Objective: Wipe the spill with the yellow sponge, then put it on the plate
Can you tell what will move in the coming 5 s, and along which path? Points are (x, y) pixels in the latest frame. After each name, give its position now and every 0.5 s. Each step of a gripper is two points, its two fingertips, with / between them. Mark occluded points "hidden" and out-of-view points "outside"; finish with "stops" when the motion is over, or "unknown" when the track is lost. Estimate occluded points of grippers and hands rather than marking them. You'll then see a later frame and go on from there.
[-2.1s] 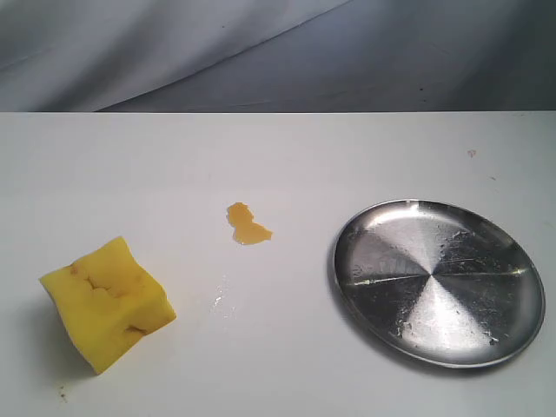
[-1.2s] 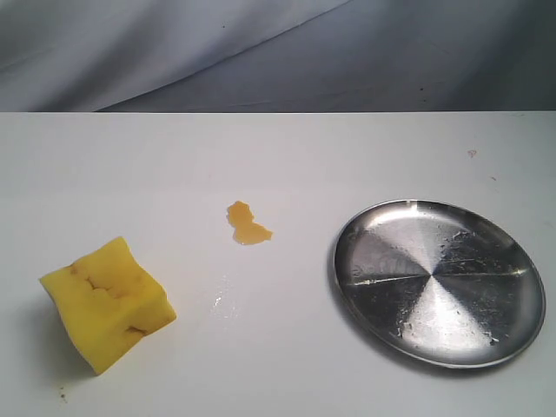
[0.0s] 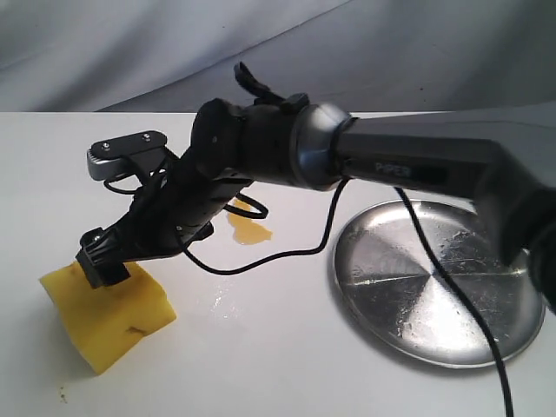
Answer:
yellow sponge: (108, 304) (108, 304) (157, 268) (206, 233) (233, 214) (227, 220) (257, 210) (225, 229) (250, 212) (219, 226) (268, 203)
robot's right gripper: (84, 278)/(155, 245) (103, 299)/(131, 288) (154, 232)/(162, 228) (239, 206)/(245, 204) (272, 198)/(277, 195) (206, 232)/(210, 227) (293, 193)/(298, 191) (200, 256)/(204, 251) (325, 183)/(330, 181) (230, 221)/(234, 218) (214, 242)/(219, 238)

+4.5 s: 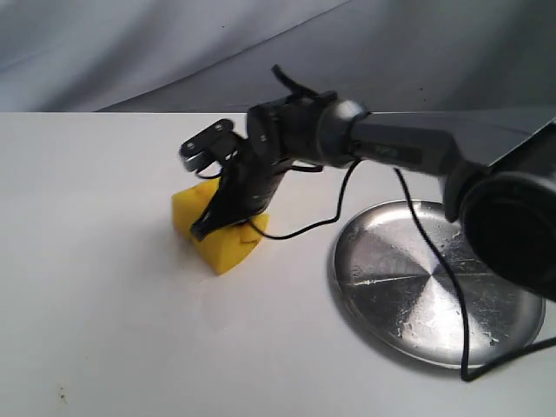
yellow sponge: (219, 226) (268, 203) (318, 181) (264, 254) (209, 327) (358, 190) (433, 225) (443, 285) stops
robot's right gripper: (230, 221)/(234, 218) (214, 242)/(219, 238) (328, 184)/(333, 184) (241, 236)/(245, 234) (214, 314)/(219, 310) (344, 124)/(351, 121) (437, 216)/(475, 209) (473, 173)/(513, 169) (551, 175)/(552, 175) outside outside

